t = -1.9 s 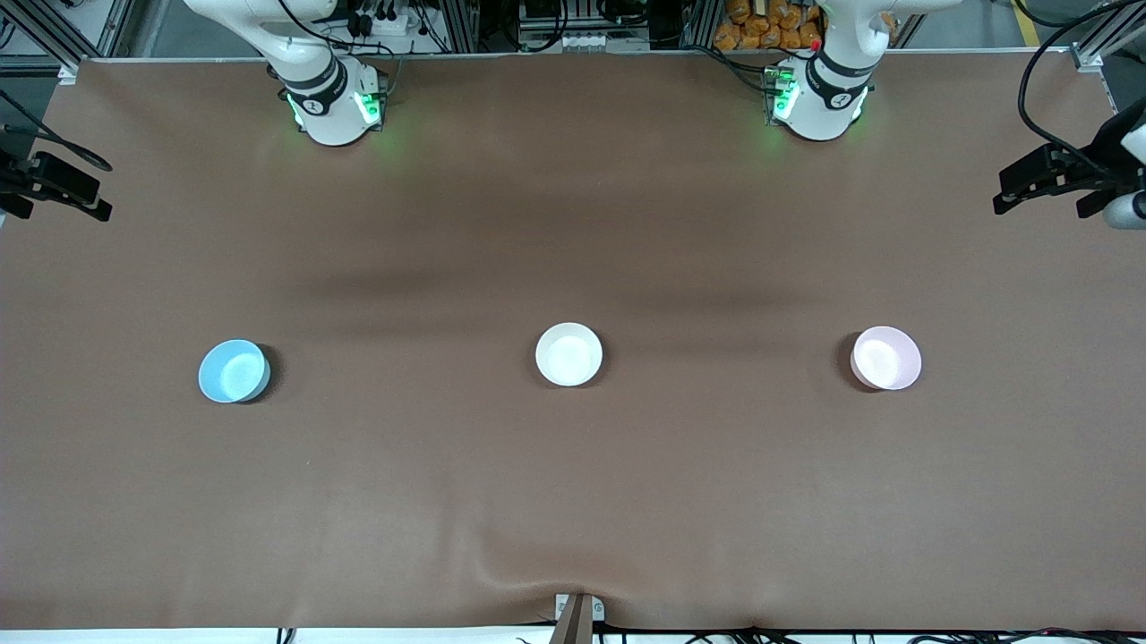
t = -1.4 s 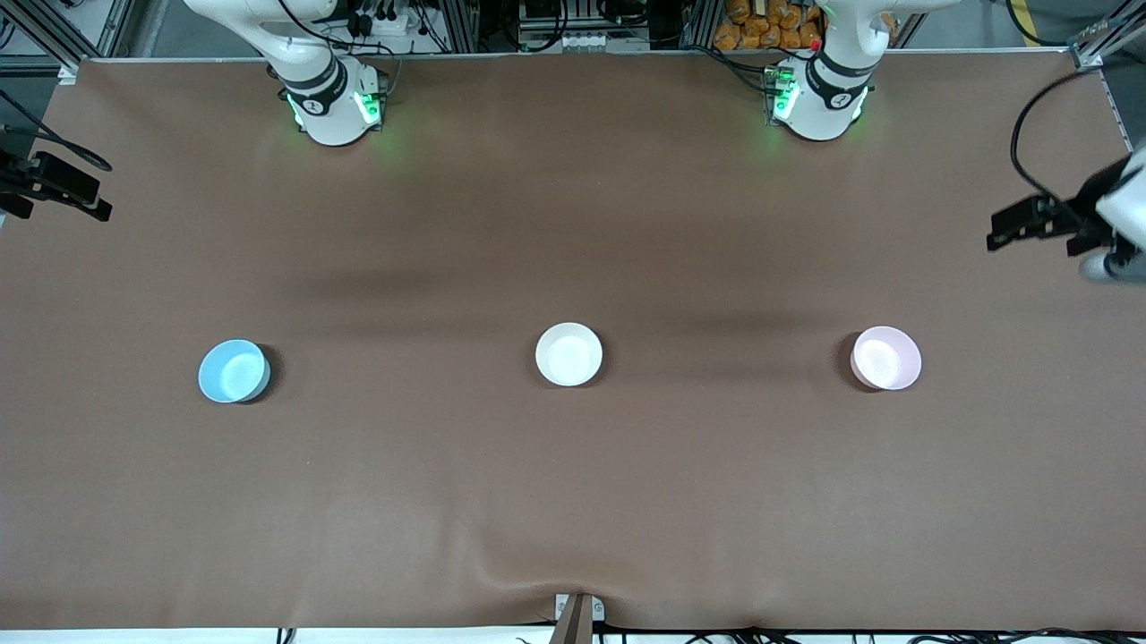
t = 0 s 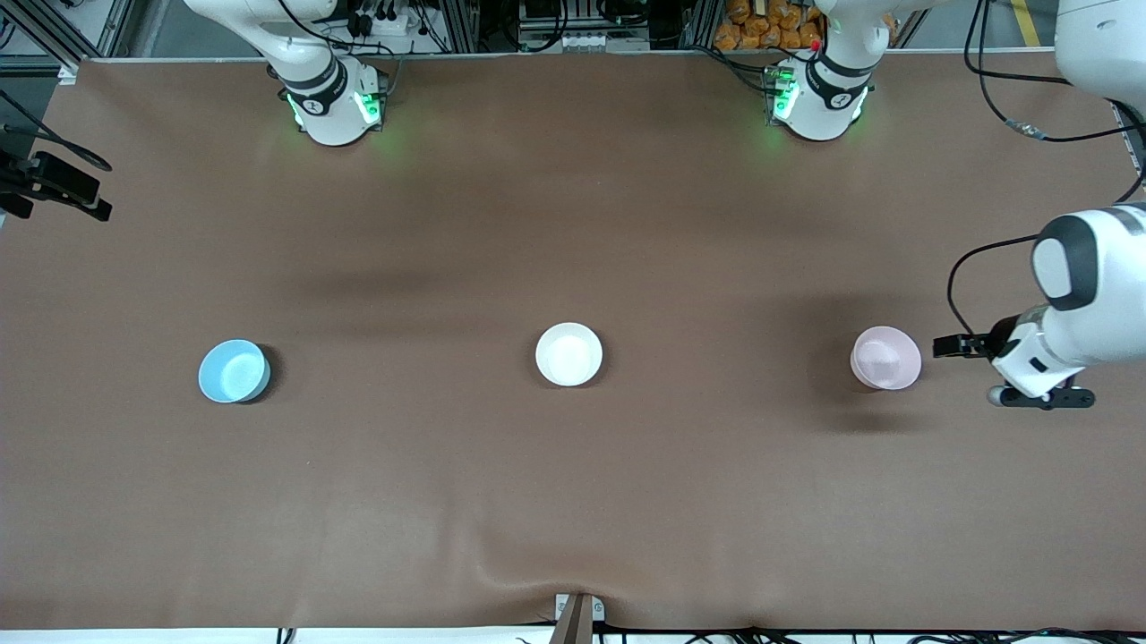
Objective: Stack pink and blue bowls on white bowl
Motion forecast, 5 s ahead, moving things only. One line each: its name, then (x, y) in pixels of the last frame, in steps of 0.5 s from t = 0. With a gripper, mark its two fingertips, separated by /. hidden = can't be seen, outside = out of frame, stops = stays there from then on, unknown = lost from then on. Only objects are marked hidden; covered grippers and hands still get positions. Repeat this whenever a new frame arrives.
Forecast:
pink bowl: (886, 358) (886, 358) (886, 358) (886, 358) (863, 363) (807, 369) (733, 367) (651, 363) (569, 358) stops
robot's left gripper: (938, 352)/(991, 352) (919, 356)/(959, 356) (908, 363)/(937, 363) (910, 363)/(926, 364) (913, 368)/(915, 368) (855, 369)/(857, 369) (730, 353)/(732, 353) (639, 358)/(640, 358) (597, 353)/(598, 353) stops
robot's right gripper: (34, 212)/(106, 214) (34, 212)/(107, 214) (34, 212)/(107, 214) (34, 212)/(107, 214) (34, 212)/(107, 214) (34, 212)/(107, 214) (34, 212)/(107, 214) (37, 213)/(110, 215) (77, 242)/(147, 241) (101, 271)/(168, 272) (91, 340)/(149, 341)

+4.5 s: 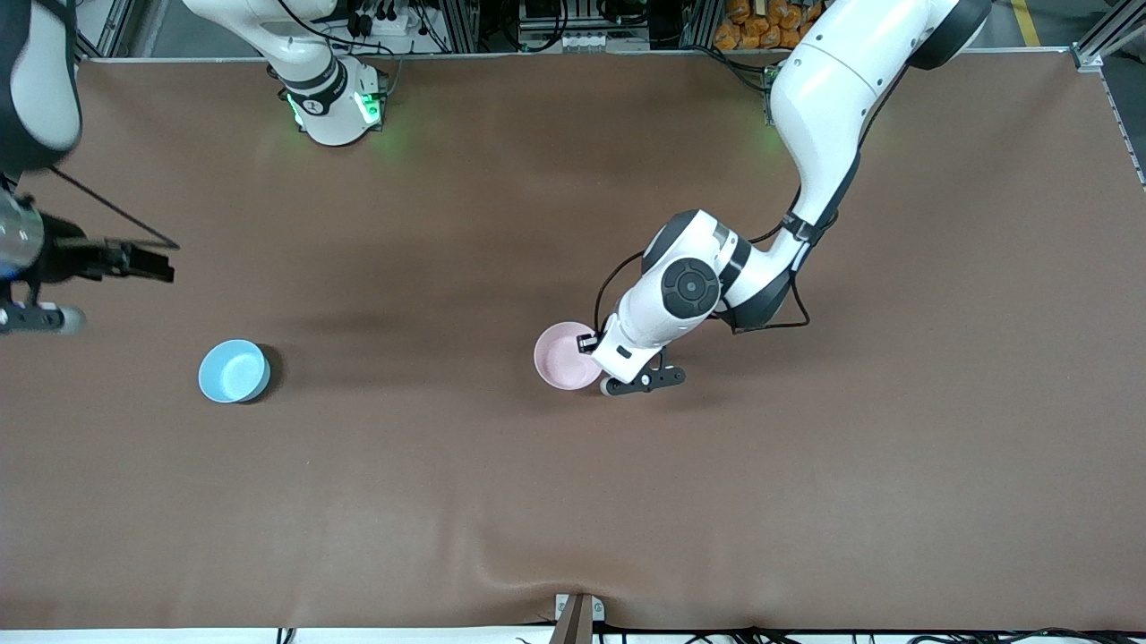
blue bowl: (235, 370) (235, 370) (235, 370) (235, 370) (235, 370) (236, 370) (235, 378) (250, 373) (293, 358) (378, 347) (483, 345)
robot's left gripper: (599, 350)/(601, 350) (598, 344)/(599, 343) (596, 339)/(598, 339) (596, 343)/(598, 343) (586, 351)/(609, 348) (611, 354)/(661, 344) (705, 364)/(758, 348) (802, 364)/(858, 354) (899, 275)/(967, 270) (973, 183)/(1052, 181) (998, 192)/(1076, 190)
robot's right gripper: (103, 273)/(169, 275) (91, 342)/(149, 343) (142, 385)/(194, 381) (159, 382)/(207, 378) (182, 374)/(220, 371) (209, 370)/(212, 370) (205, 379)/(206, 379) (220, 376)/(221, 376) (263, 356)/(264, 356) (348, 344)/(349, 344) (456, 338)/(457, 338)

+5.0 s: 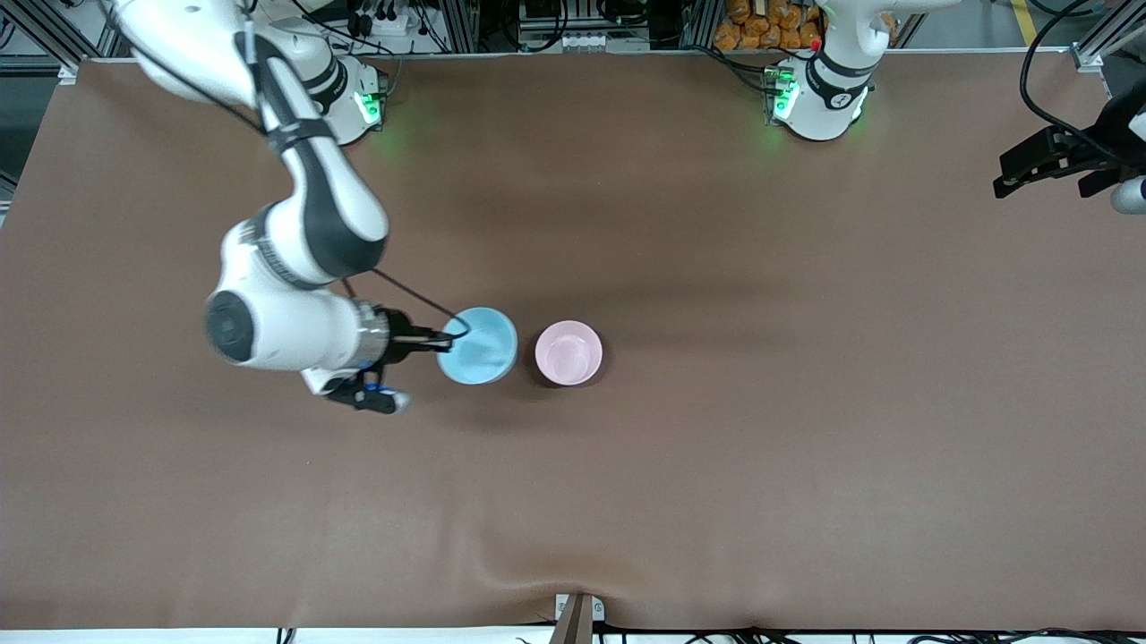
blue bowl: (478, 345) (530, 338) (566, 333) (566, 336) (568, 343) stops
robot's right gripper: (447, 340)/(448, 340) (502, 332)/(503, 332) (537, 326)/(538, 326) (538, 329)/(539, 329) (540, 335)/(541, 336) (529, 335)/(549, 339) (497, 347)/(541, 358) (358, 347)/(403, 355) (160, 272)/(221, 277) (66, 228)/(132, 230) (63, 226)/(130, 228)

